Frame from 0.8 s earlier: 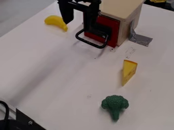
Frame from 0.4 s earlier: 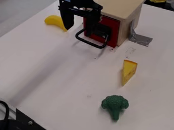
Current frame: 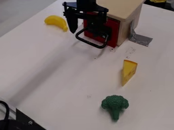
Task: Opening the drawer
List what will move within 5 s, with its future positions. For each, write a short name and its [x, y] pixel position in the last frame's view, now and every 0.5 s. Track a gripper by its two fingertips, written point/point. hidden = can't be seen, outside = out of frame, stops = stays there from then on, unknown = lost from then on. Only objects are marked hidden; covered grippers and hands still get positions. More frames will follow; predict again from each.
red-fronted wooden drawer with black handle: [106, 25] [106, 25] [106, 25] [106, 25] [105, 25] [105, 25] [105, 25] [105, 24] [103, 27] [100, 30] [98, 33]
black robot gripper: [73, 33]/[96, 37] [78, 36]/[101, 36] [79, 39]/[100, 36] [75, 46]/[94, 41] [73, 49]/[91, 44] [73, 49]/[90, 44] [74, 46]/[91, 41] [76, 47]/[89, 43] [76, 50]/[85, 47] [74, 55]/[81, 53] [72, 59]/[79, 56]

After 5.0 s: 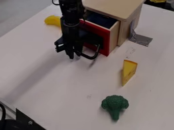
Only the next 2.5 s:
red-fronted wooden drawer with black handle: [98, 33] [97, 35] [95, 37] stops
black robot gripper: [72, 59]/[79, 56] [70, 63]/[77, 60] [68, 66]/[75, 63] [65, 71]/[82, 66] [68, 60]/[90, 56] [73, 48]/[97, 48]

